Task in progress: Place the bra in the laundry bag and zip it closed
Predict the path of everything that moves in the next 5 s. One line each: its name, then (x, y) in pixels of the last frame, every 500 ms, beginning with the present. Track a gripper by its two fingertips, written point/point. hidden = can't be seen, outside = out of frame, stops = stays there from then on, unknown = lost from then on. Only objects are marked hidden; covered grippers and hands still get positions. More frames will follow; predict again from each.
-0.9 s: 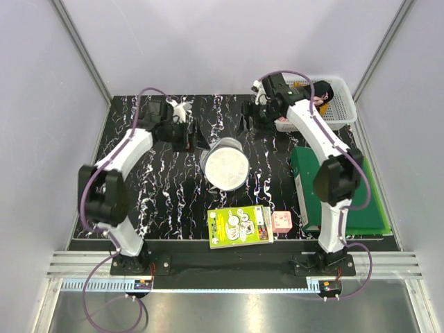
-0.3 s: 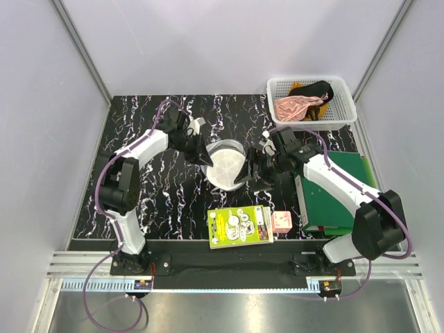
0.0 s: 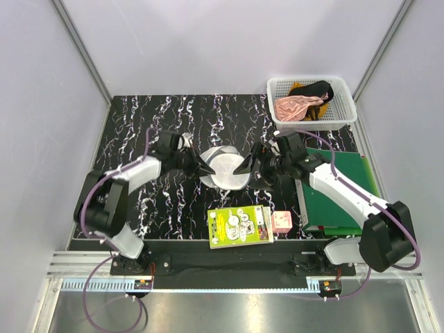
white round mesh laundry bag: (225, 168) (228, 165) (228, 162) (228, 162) (228, 162) (227, 161) (227, 160) (226, 155) (222, 160) (217, 166) (219, 167)
robot's left gripper: (214, 172)/(214, 172) (220, 165)/(220, 165) (218, 166)/(223, 155) (220, 168)/(224, 167) (220, 172)/(228, 173) (224, 167)/(230, 167) (226, 164)/(226, 164) (210, 168)/(210, 168) (226, 170)/(226, 170) (231, 172)/(231, 172) (224, 171)/(224, 171)
robot's right gripper: (235, 173)/(250, 186) (233, 167)/(241, 183) (232, 166)/(233, 168) (232, 162)/(232, 162) (232, 161)/(232, 161) (232, 161)/(232, 161) (233, 159)/(233, 160) (232, 155)/(232, 156) (240, 152)/(258, 163) (230, 155)/(239, 169) (233, 165)/(233, 165)

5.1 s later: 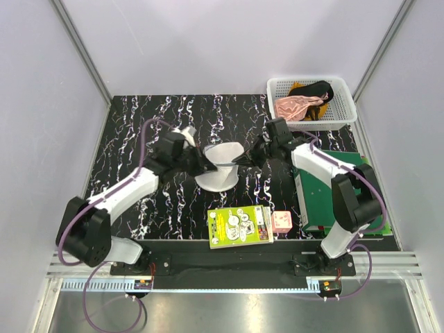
white round mesh laundry bag: (219, 166) (220, 158) (225, 163) (226, 163) (226, 160) (227, 158) (228, 157) (227, 156) (232, 159) (235, 162) (234, 165)
robot's left gripper: (216, 168)/(216, 168) (217, 169)/(217, 169) (229, 170)/(229, 170) (216, 169)/(216, 169) (218, 173)/(218, 173) (235, 173)/(235, 173) (227, 168)/(227, 168) (218, 167)/(218, 167) (240, 174)/(240, 174) (215, 171)/(215, 171) (201, 182)/(223, 185)
robot's right gripper: (235, 162)/(235, 162) (230, 137)/(245, 145) (228, 155)/(243, 169) (236, 156)/(236, 156) (232, 143)/(247, 153) (243, 160)/(258, 174) (241, 159)/(241, 159) (235, 144)/(250, 156) (238, 155)/(246, 166) (243, 157)/(244, 158) (254, 172)/(276, 177)

